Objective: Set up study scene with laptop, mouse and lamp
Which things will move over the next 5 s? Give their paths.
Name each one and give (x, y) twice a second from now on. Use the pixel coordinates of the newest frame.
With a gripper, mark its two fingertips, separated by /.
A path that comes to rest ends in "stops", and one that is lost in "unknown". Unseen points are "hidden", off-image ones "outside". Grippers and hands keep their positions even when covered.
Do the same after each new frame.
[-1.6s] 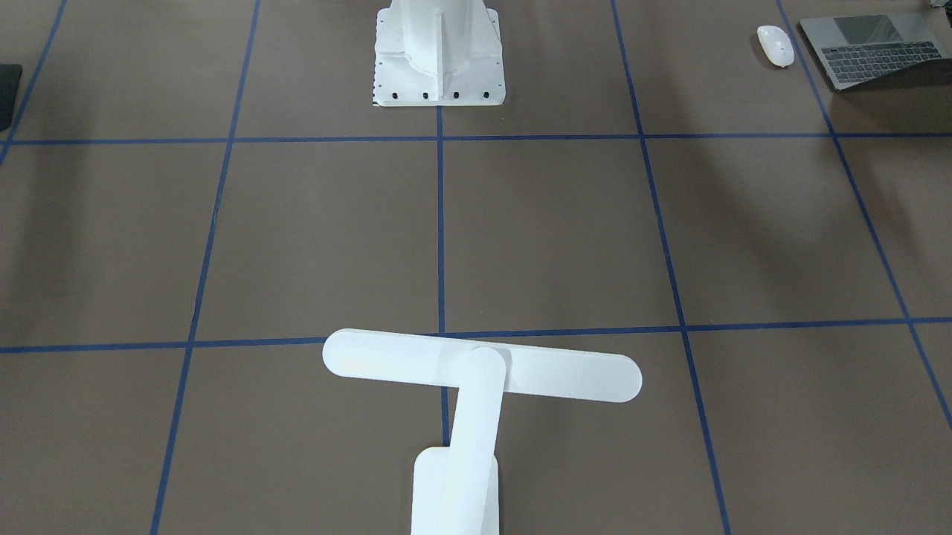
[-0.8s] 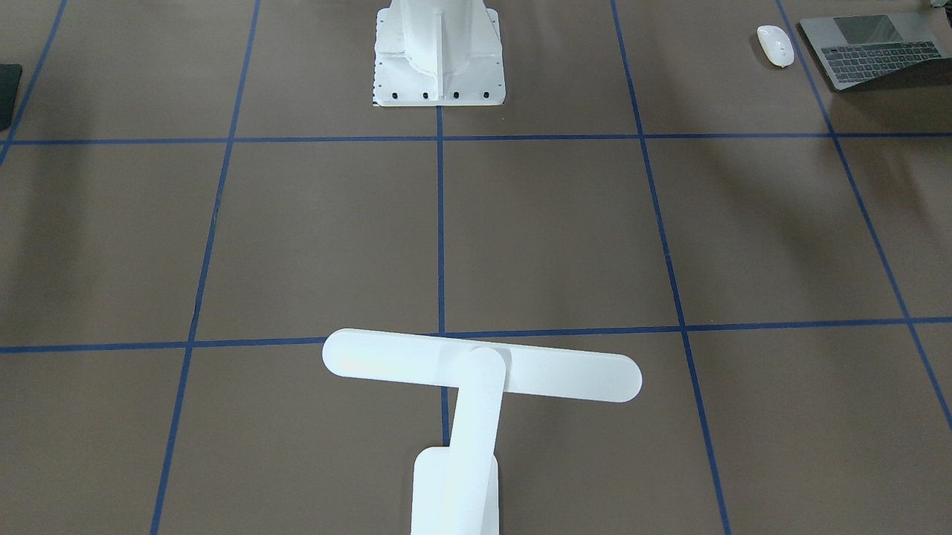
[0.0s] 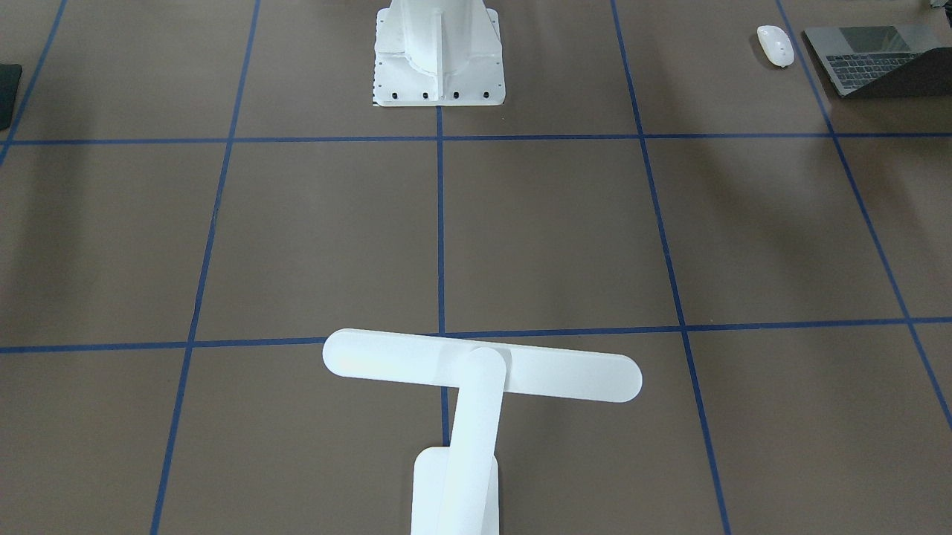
grey open laptop: (888, 62) (900, 78) (912, 94) (913, 110) (861, 124) (808, 139) (726, 154) (626, 170) (606, 177) (592, 183) (578, 189)
robot's left gripper: outside outside outside outside outside (905, 101)/(907, 104) (728, 116)/(728, 119) (641, 144)/(642, 147) (606, 148)/(606, 152) (595, 149)/(595, 152) (588, 175)/(588, 178)

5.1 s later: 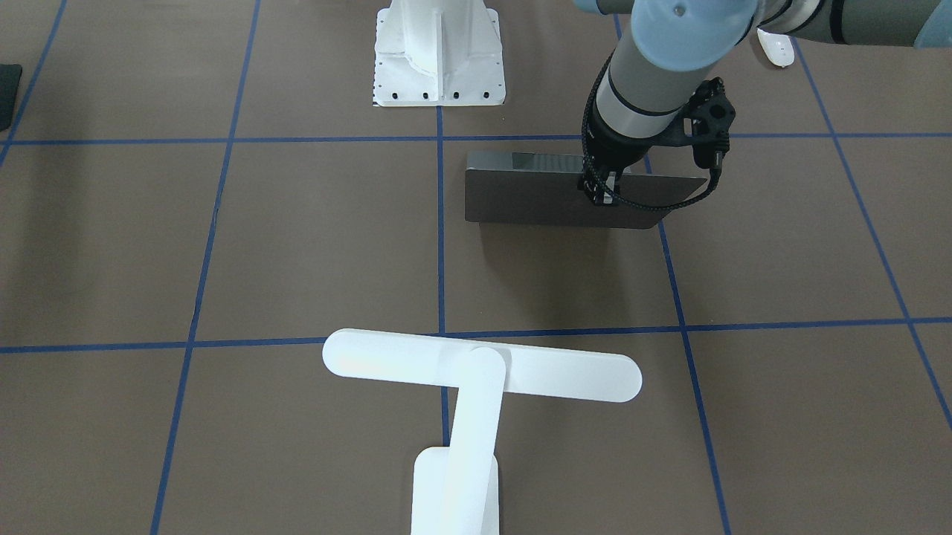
grey open laptop: (576, 190) (564, 207) (553, 223) (551, 226) stops
robot's left gripper: (586, 183)/(586, 186) (580, 225)/(580, 229) (581, 247)/(581, 251) (581, 260)/(581, 264) (582, 262)/(583, 269) (585, 245)/(591, 291) (609, 247)/(617, 306) (695, 232)/(685, 286) (772, 219)/(740, 260) (802, 202)/(757, 232) (798, 205)/(752, 231)

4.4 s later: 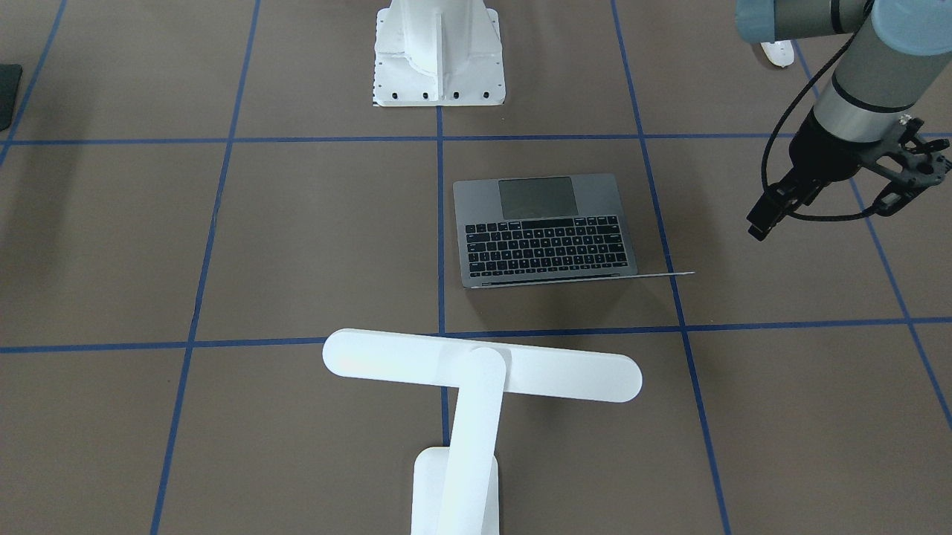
robot's left gripper: (800, 204)/(756, 236) (800, 204)/(754, 231) (807, 204)/(755, 224) (829, 186)/(771, 192) (841, 176)/(782, 175) stops

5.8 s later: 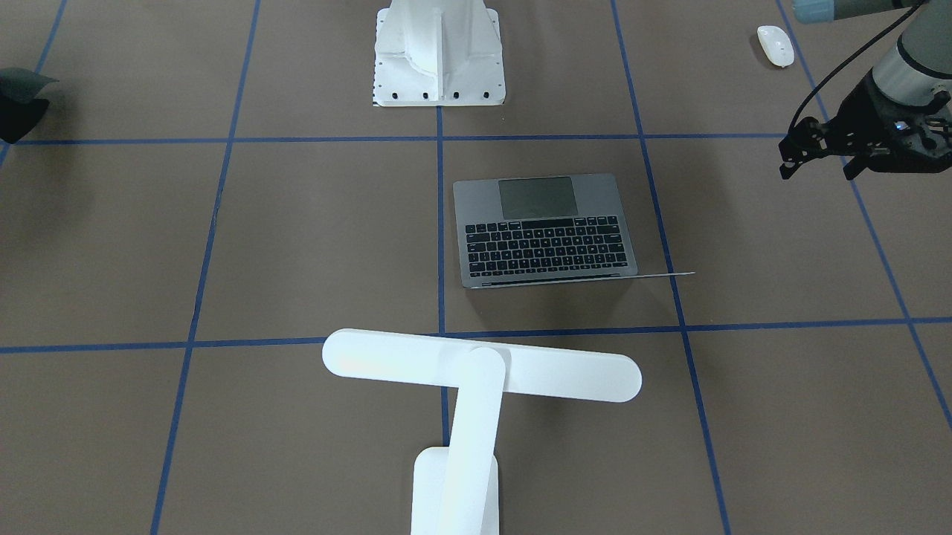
black mouse pad: (18, 101) (43, 106) (69, 112) (94, 117) (147, 135) (203, 154) (260, 174) (307, 188) (352, 201) (382, 211) (393, 218)
robot's left gripper: (844, 176)/(785, 175) (845, 176)/(785, 175) (846, 177)/(786, 177) (849, 175)/(790, 176) (868, 167)/(813, 167) (876, 169)/(824, 168) (878, 166)/(826, 165) (881, 174)/(830, 173) (883, 182)/(833, 180) stops
robot's right gripper: outside (21, 82)/(21, 83) (43, 97)/(42, 97) (82, 99)/(82, 99) (156, 97)/(156, 97) (201, 114)/(201, 114) (255, 157)/(254, 157) (312, 195)/(312, 195) (349, 204)/(348, 204) (384, 223)/(383, 223) (398, 241)/(398, 241)

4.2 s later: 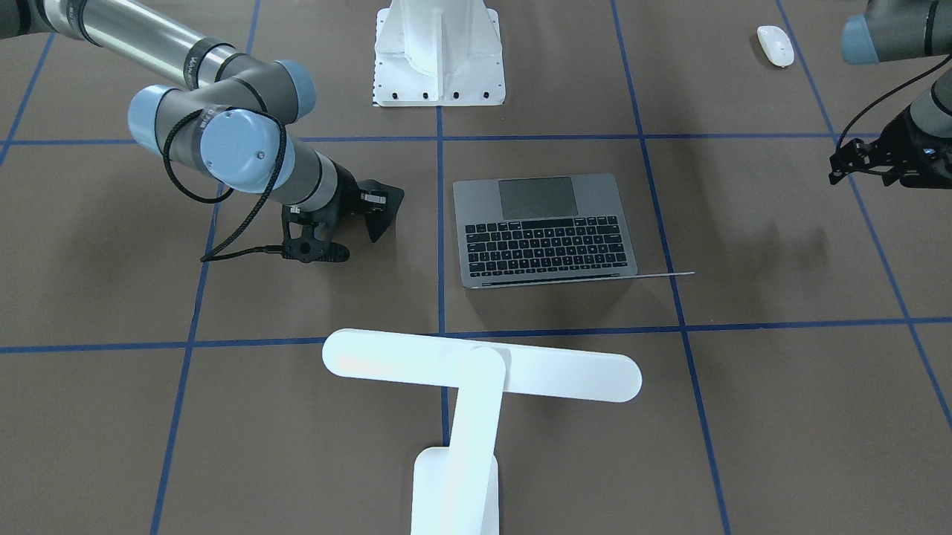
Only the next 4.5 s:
black mouse pad: (373, 207) (390, 214) (393, 220) (393, 225) (393, 225) (391, 221) (389, 218) stops
robot's right gripper: (369, 212)/(368, 212) (393, 232)/(393, 232) (399, 251)/(399, 251) (399, 262)/(399, 262) (395, 261)/(395, 261) (394, 254)/(394, 254) (387, 248)/(386, 249) (385, 245)/(384, 245) stops

